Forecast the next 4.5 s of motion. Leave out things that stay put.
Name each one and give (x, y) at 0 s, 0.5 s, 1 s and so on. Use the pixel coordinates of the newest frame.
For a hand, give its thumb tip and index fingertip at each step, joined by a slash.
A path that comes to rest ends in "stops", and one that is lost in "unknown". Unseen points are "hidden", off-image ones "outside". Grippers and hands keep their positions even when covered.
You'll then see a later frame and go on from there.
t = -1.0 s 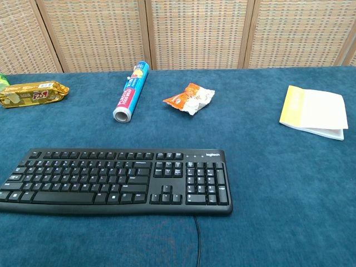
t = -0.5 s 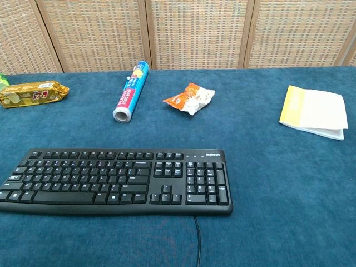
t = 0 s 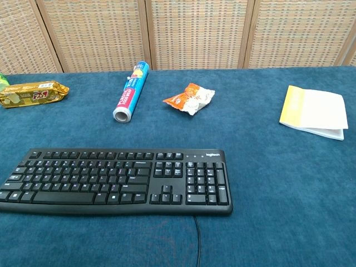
left robot hand: outside outside (0, 128)/(17, 123) (0, 149)/(30, 147) (0, 156)/(38, 155) (2, 160)/(42, 158) (6, 163)/(45, 162) (9, 158)/(47, 155) (10, 144)/(50, 135) outside

